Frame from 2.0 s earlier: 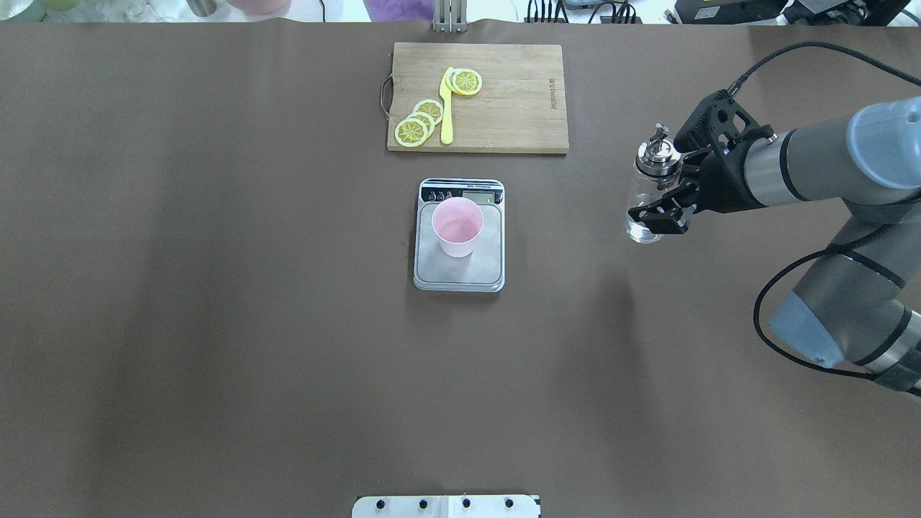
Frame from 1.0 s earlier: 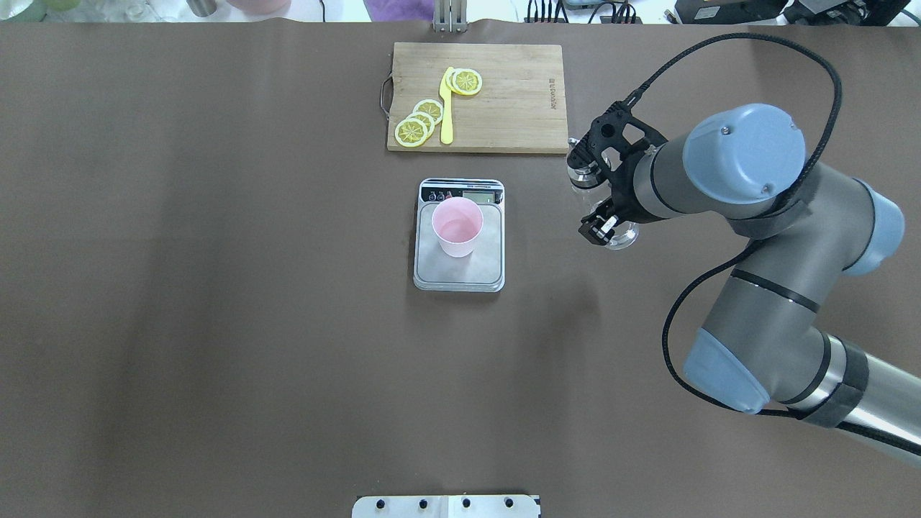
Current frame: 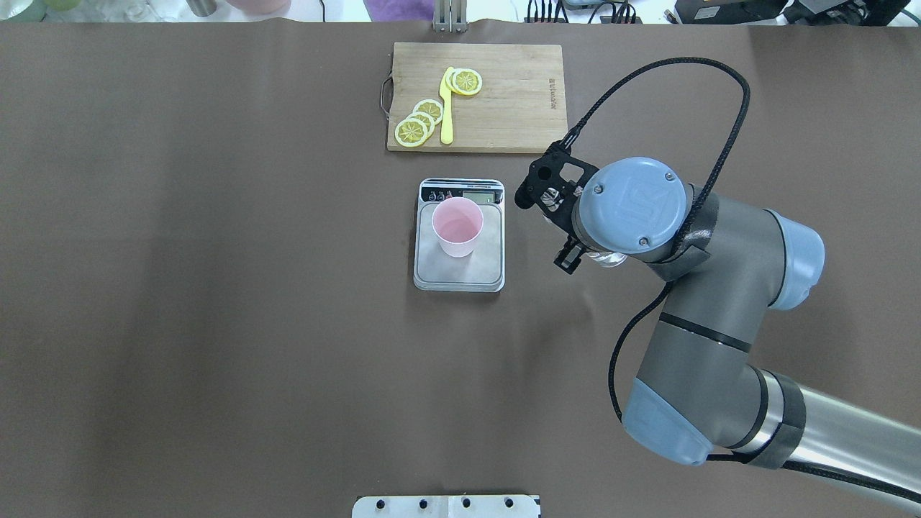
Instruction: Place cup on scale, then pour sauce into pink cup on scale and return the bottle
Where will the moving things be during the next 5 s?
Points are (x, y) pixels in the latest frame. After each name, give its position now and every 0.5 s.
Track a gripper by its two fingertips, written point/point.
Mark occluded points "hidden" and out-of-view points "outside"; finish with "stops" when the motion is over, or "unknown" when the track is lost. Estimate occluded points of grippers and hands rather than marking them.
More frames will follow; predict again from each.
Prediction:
clear glass sauce bottle with metal spout: (580, 224) (571, 225) (567, 223) hidden hidden hidden (567, 211) (564, 211) (560, 211) (563, 213) (568, 217)
robot's right gripper: (575, 244)/(600, 211) (574, 242)/(599, 207) (574, 236)/(600, 200) (557, 230)/(582, 194) (552, 226)/(575, 190) (567, 233)/(587, 195) (570, 230)/(588, 192) (574, 228)/(591, 190) (569, 231)/(585, 193) (572, 232)/(588, 194) (576, 236)/(594, 197)

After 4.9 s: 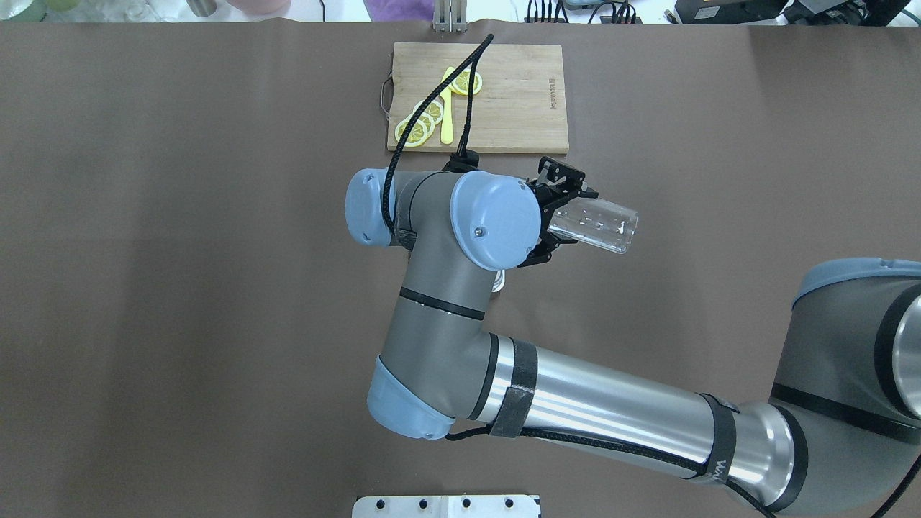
clear glass sauce bottle with metal spout: (568, 216) (568, 221) (560, 222) (564, 223) (570, 224) (568, 225) (563, 229) (558, 235) stops
robot's right gripper: (576, 235)/(593, 196) (576, 240)/(593, 201) (568, 241)/(585, 202) (573, 242)/(589, 203) (580, 244)/(597, 204) (581, 245)/(598, 205) (570, 246)/(586, 207) (567, 255)/(584, 216) stops

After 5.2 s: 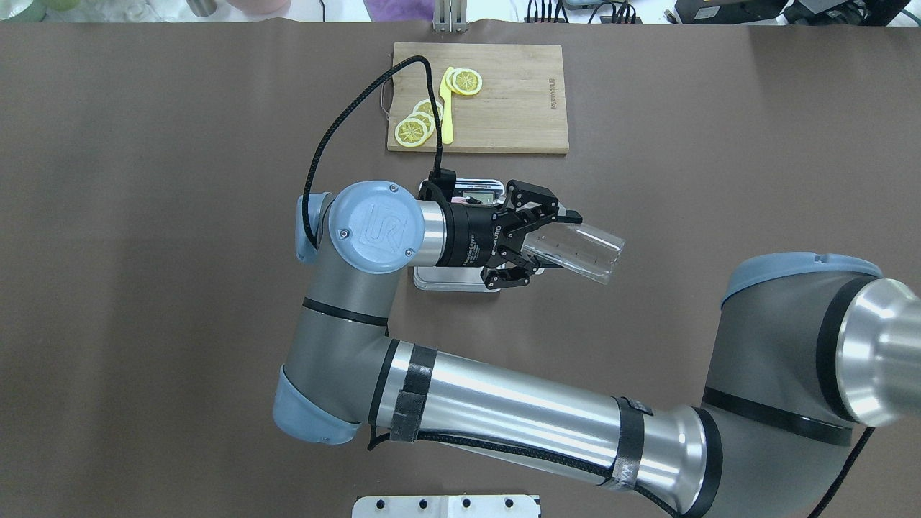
clear glass sauce bottle with metal spout: (555, 240) (554, 242) (552, 242) (550, 240) (546, 239) (555, 240) hidden (577, 181) (607, 174) (629, 174) (648, 176)
robot's right gripper: (565, 259)/(581, 220) (563, 260)/(579, 221) (562, 259)/(577, 221) (559, 257)/(575, 219) (552, 255)/(570, 218) (571, 253)/(593, 215) (591, 242)/(616, 201) (593, 208)/(618, 166) (600, 195)/(625, 154) (621, 203)/(644, 165) (634, 202)/(653, 167)

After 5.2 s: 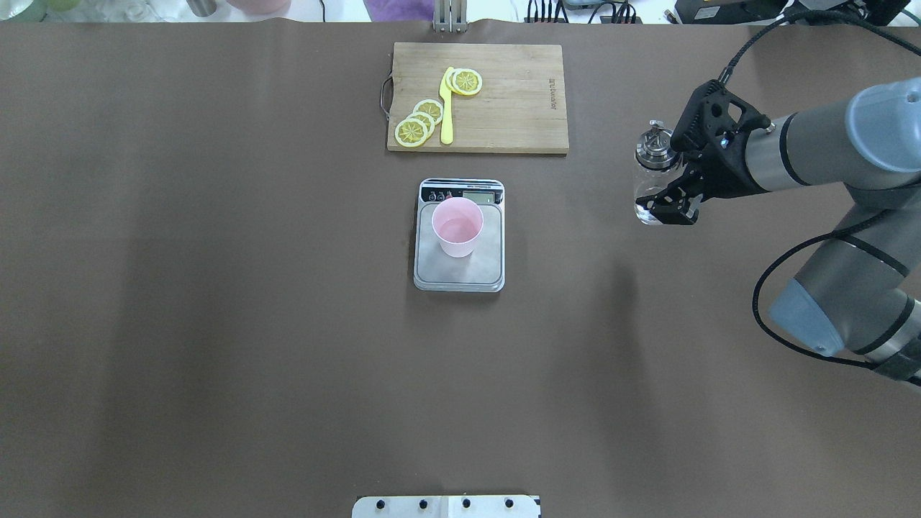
clear glass sauce bottle with metal spout: (655, 177) (666, 184) (671, 190) (675, 193) (678, 198) (677, 198) (677, 198) (677, 199) (678, 200) stops
robot's right gripper: (639, 202)/(657, 168) (649, 207)/(664, 176) (653, 212)/(666, 183) (655, 214)/(668, 185) (659, 219)/(672, 190) (660, 220)/(672, 191) (659, 219)/(671, 191) (659, 221)/(672, 193) (660, 221)/(672, 193) (662, 225)/(681, 185) (666, 224)/(684, 184)

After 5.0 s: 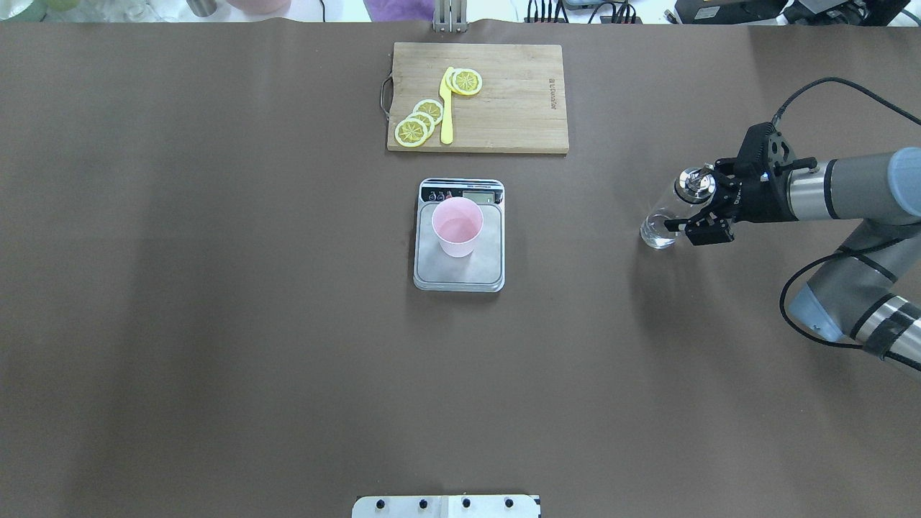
robot's right gripper: (666, 224)/(685, 184) (684, 235)/(703, 195) (707, 251)/(725, 209) (732, 221)/(756, 182) (789, 176)/(827, 149) (892, 143)/outside outside outside outside outside outside

